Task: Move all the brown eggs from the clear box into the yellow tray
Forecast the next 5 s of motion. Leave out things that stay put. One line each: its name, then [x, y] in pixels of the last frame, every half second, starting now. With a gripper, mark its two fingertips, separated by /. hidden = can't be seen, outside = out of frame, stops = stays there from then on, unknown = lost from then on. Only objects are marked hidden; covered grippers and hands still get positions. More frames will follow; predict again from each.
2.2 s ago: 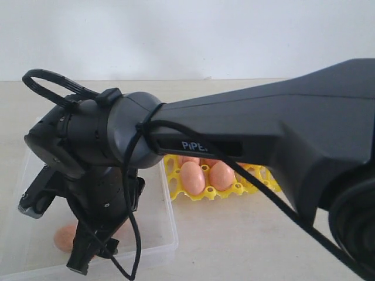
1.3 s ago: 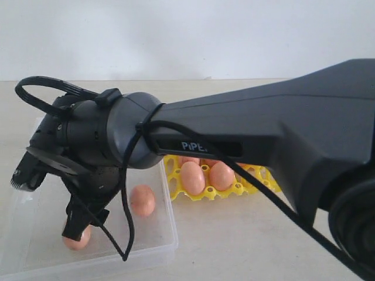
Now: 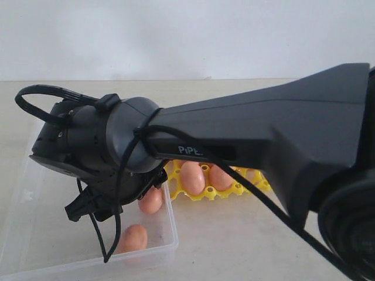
brown egg: [151, 200] [149, 200] [148, 204] [143, 199] [135, 189] [153, 125] [177, 68] [245, 87] [301, 138] hidden hidden
brown egg: [133, 240] [142, 245] [147, 241] [153, 236] [158, 233] stops
robot's right gripper: [120, 206]/[156, 182] [125, 206]/[160, 185] [125, 207]/[163, 195] [132, 204]/[160, 196] [123, 190]/[150, 178] [121, 152]/[151, 141] [156, 55]/[190, 46] [226, 60]/[262, 54] [241, 140]/[270, 127] [253, 154]/[282, 149] [230, 166]/[256, 155]

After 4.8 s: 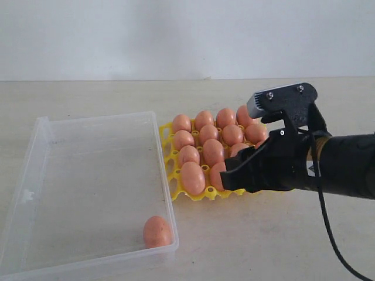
brown egg: hidden [248, 146] [251, 153] [253, 160] [253, 161] [250, 163] [248, 166] hidden [246, 171] stops
robot's right gripper: [227, 165]/[254, 156] [232, 152]/[257, 139] [239, 157]/[265, 148] [238, 165]/[264, 157] [236, 163]/[262, 157] [235, 164]/[261, 158] [233, 168]/[258, 161] [232, 164]/[259, 158] [230, 167]/[268, 161] [239, 144]/[281, 135] [152, 154]/[187, 129]

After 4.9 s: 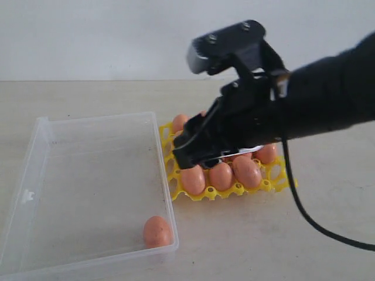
brown egg: [158, 233] [158, 233] [158, 233] [158, 233] [158, 233] [156, 234] [153, 236] hidden hidden [268, 131] [280, 140]
robot's right gripper: [180, 147]/[214, 126] [110, 204]/[153, 186] [120, 203]/[166, 192] [113, 241]/[159, 228] [121, 242]/[164, 227] [124, 245]/[165, 228] [126, 250]/[166, 232] [121, 242]/[149, 225] [106, 190]/[135, 172] [248, 136]/[276, 126] [278, 134]/[307, 129]

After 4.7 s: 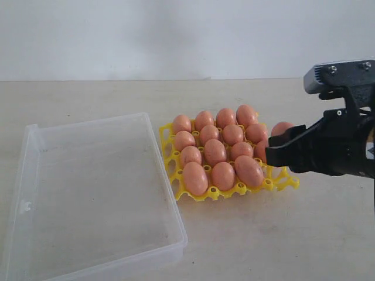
brown egg: [283, 136] [278, 143] [274, 146] [272, 134] [271, 122] [274, 138] [281, 140] [279, 148] [277, 155] [275, 162] [274, 168]
robot's right gripper: [272, 143]/[301, 138] [271, 141]/[298, 135] [262, 155]/[287, 148] [265, 149]/[290, 145] [257, 129]/[282, 122] [261, 144]/[287, 138] [267, 145]/[293, 141] [265, 152]/[290, 148] [265, 162]/[290, 158] [265, 164]/[290, 160] [261, 161]/[293, 157]

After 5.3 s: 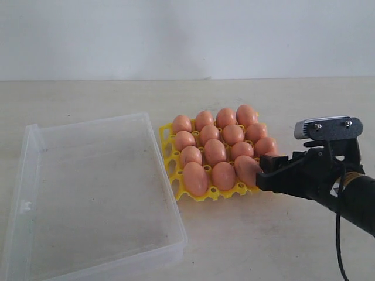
robot's right gripper: [261, 160]/[293, 157] [283, 128]/[321, 124] [261, 77]/[262, 77] [206, 72]/[206, 72] [207, 73]/[207, 73] [323, 36]/[323, 36] outside outside outside stops

